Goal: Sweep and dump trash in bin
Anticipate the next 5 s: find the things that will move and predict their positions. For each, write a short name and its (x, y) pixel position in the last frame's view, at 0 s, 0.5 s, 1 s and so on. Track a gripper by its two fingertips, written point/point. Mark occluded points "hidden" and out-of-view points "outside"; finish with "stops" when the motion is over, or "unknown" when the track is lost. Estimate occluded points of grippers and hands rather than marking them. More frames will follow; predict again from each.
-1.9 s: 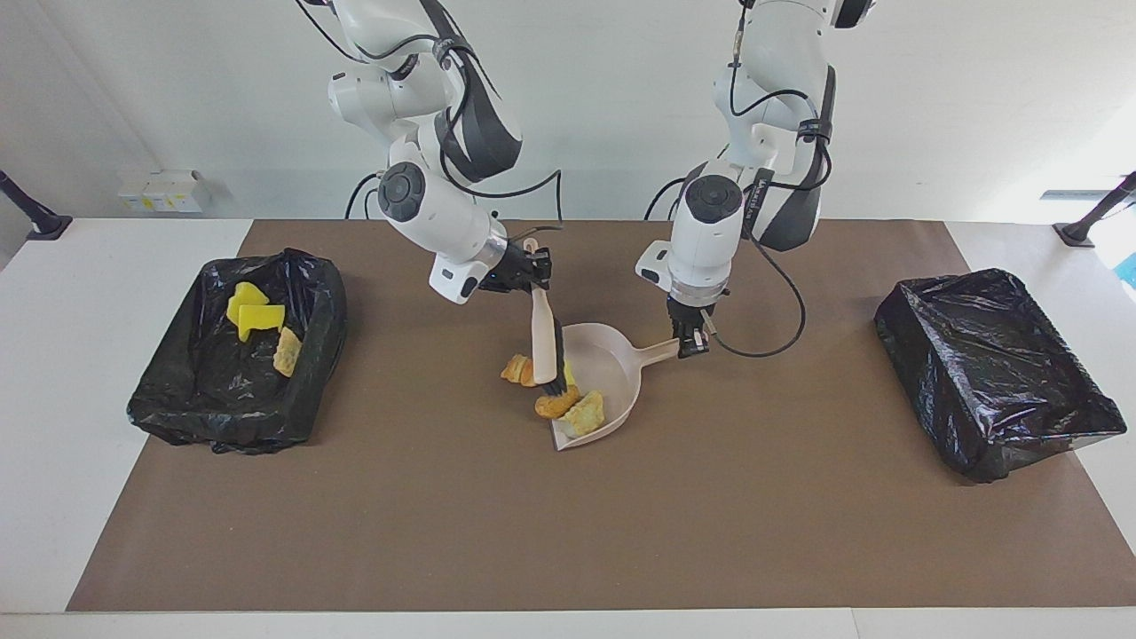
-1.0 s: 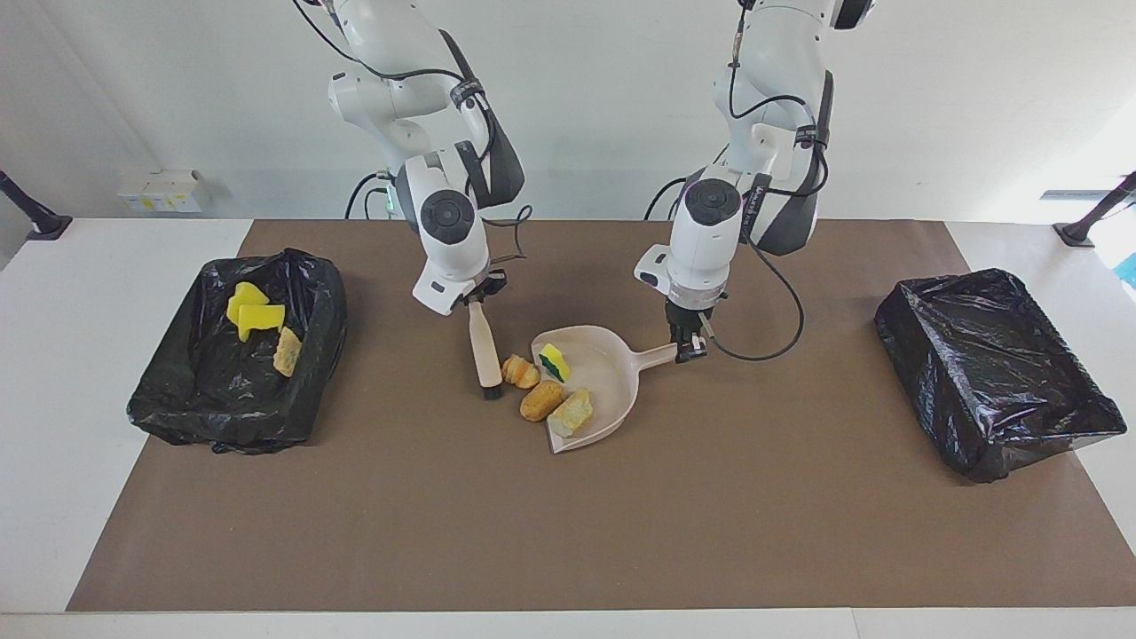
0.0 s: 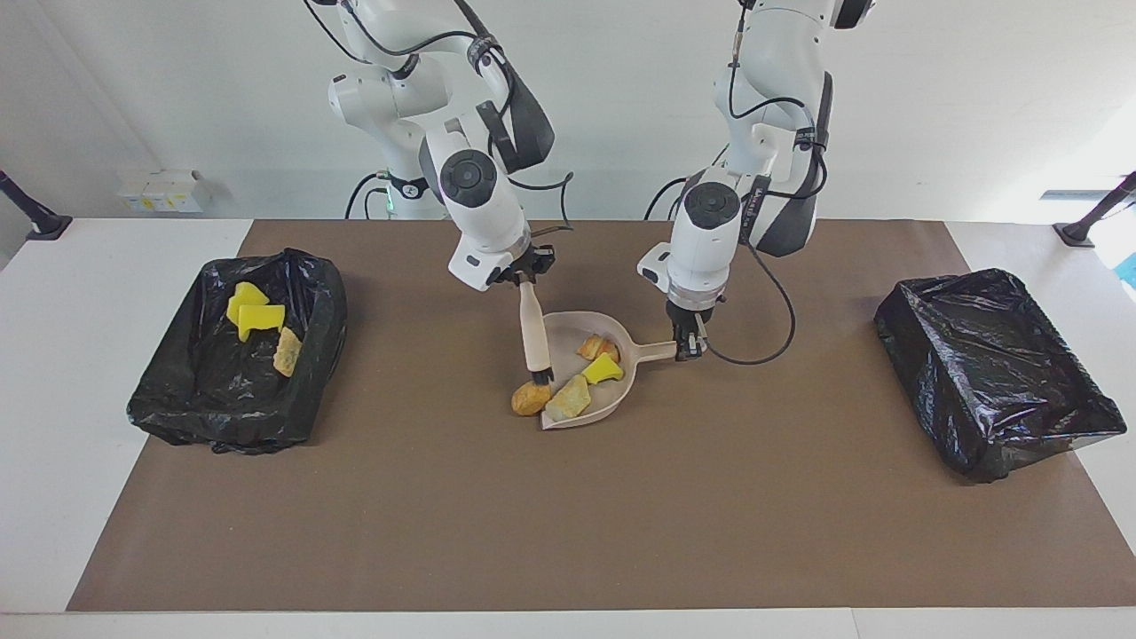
beige hand brush: (533, 325) (487, 349) (504, 358) (543, 347) (537, 341) (509, 372) (549, 354) (534, 328) (546, 285) (564, 267) (583, 285)
beige dustpan: (591, 366) (591, 364) (604, 361) (607, 360) (604, 360) (598, 360) (586, 359) (597, 373) (631, 382) (712, 373) (804, 348)
small croissant piece: (598, 348) (598, 346) (613, 342) (616, 341) (611, 341) (605, 339) (589, 337) (603, 351) (635, 358) (714, 352) (800, 326)
golden brown nugget: (531, 398) (532, 392) (547, 392) (554, 394) (552, 392) (553, 389) (581, 360) (585, 370) (612, 378) (691, 370) (786, 346)
yellow sponge piece: (602, 369) (602, 366) (618, 363) (623, 362) (618, 360) (612, 358) (612, 354) (622, 365) (654, 378) (737, 375) (834, 351)
pale bread chunk: (568, 398) (568, 395) (584, 393) (594, 394) (591, 394) (586, 392) (594, 386) (608, 397) (638, 408) (719, 403) (817, 380)
robot's left gripper: (677, 346)/(680, 360) (678, 345)/(681, 359) (691, 339)/(695, 353) (691, 327)/(697, 340) (688, 326)/(693, 339) (682, 325)/(687, 338) (666, 323)/(671, 336) (676, 336)/(682, 349) (723, 359)/(727, 374) (809, 362)/(815, 377) (912, 333)/(920, 349)
robot's right gripper: (521, 283)/(534, 280) (470, 304)/(483, 300) (480, 322)/(493, 318) (528, 304)/(540, 300) (526, 296)/(538, 292) (483, 333)/(496, 328) (531, 311)/(544, 308) (518, 290)/(531, 287) (537, 240)/(550, 239) (556, 223)/(568, 222) (573, 247)/(585, 245)

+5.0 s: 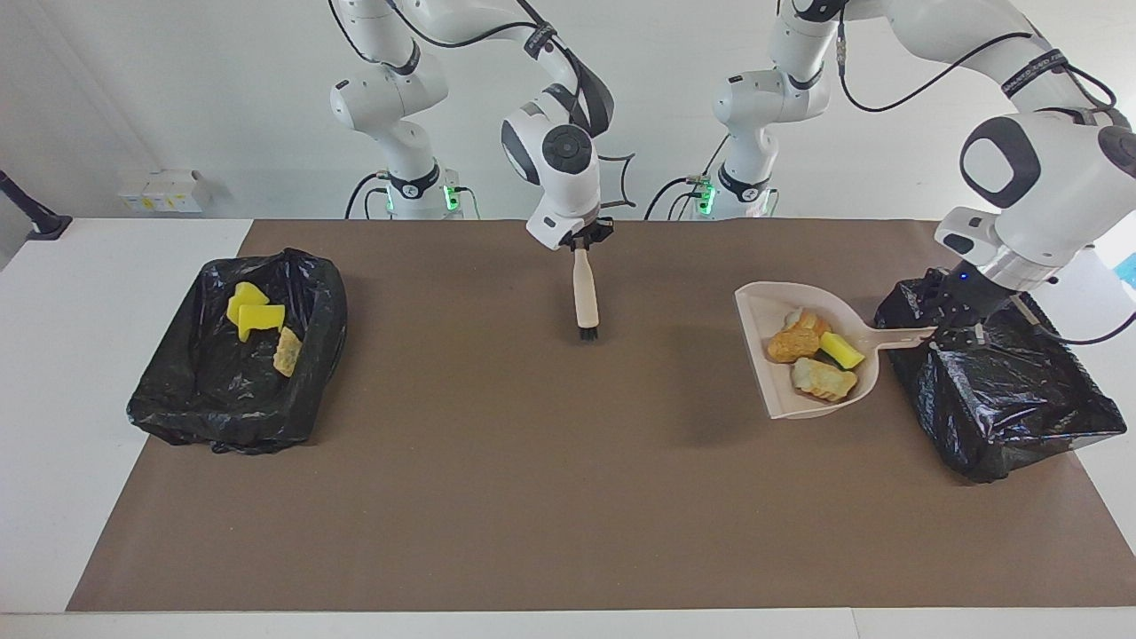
beige dustpan: (809, 346) (903, 332) (975, 334) (1046, 337) (1084, 331) (1104, 312) (1107, 310) (1043, 320) (914, 335) (775, 358) (671, 378)
small croissant piece: (806, 325) (898, 309) (966, 310) (1034, 311) (1003, 324) (995, 334) stops
golden brown nugget: (792, 344) (889, 330) (953, 332) (1017, 334) (1010, 343) (987, 346) (987, 346) hidden (987, 346) stops
yellow sponge piece: (840, 350) (937, 331) (1002, 328) (1066, 327) (1069, 329) (1038, 340) (1035, 366) hidden (1035, 366) stops
pale bread chunk: (824, 378) (923, 361) (989, 360) (1055, 360) (1050, 365) (978, 376) stops
robot's left gripper: (919, 332)/(927, 348) (1010, 307)/(1020, 323) (1093, 291)/(1106, 305) outside outside outside outside outside (1040, 268)/(1053, 284) (866, 285)/(880, 299) (717, 290)/(734, 298)
robot's right gripper: (574, 248)/(586, 247) (579, 260)/(590, 259) (571, 260)/(607, 257) (552, 250)/(598, 246) (477, 237)/(528, 229) (397, 237)/(450, 234) (289, 228)/(349, 233) (227, 224)/(285, 232) (230, 223)/(288, 230) stops

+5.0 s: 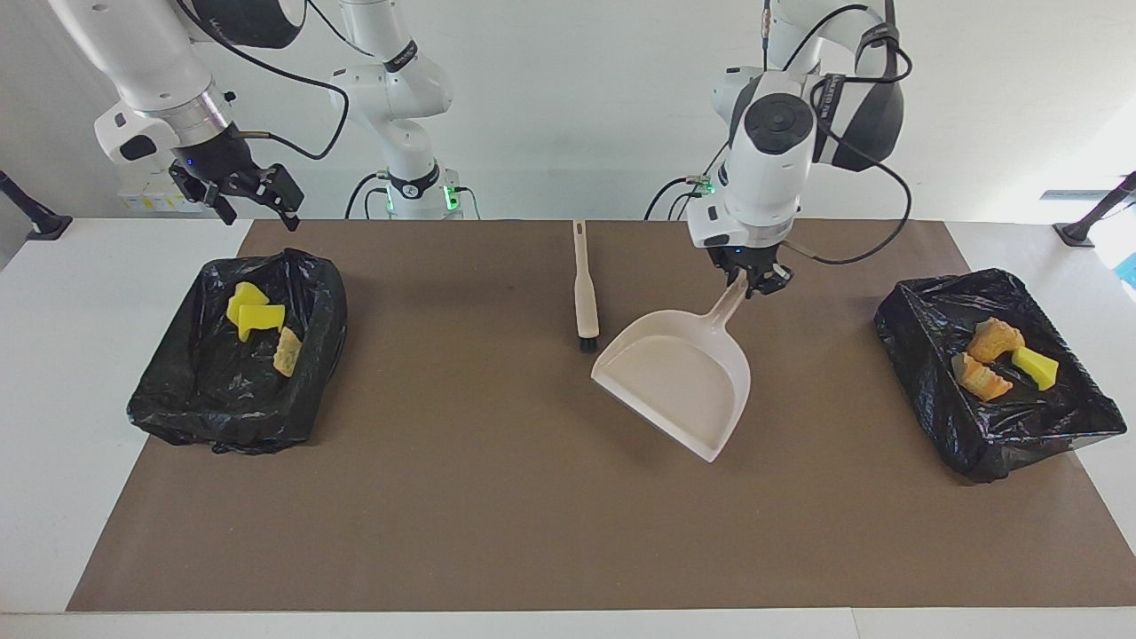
beige dustpan: (678, 375) (593, 422) stops
robot's left gripper: (730, 286)/(746, 295) (622, 332)/(638, 337) (593, 335)/(609, 338) (628, 343)/(679, 345) (720, 360)/(772, 356) (796, 348)/(851, 349) (807, 338)/(864, 339) (879, 285)/(939, 286) (885, 236)/(944, 236) (865, 230)/(924, 228) (864, 232)/(924, 231)

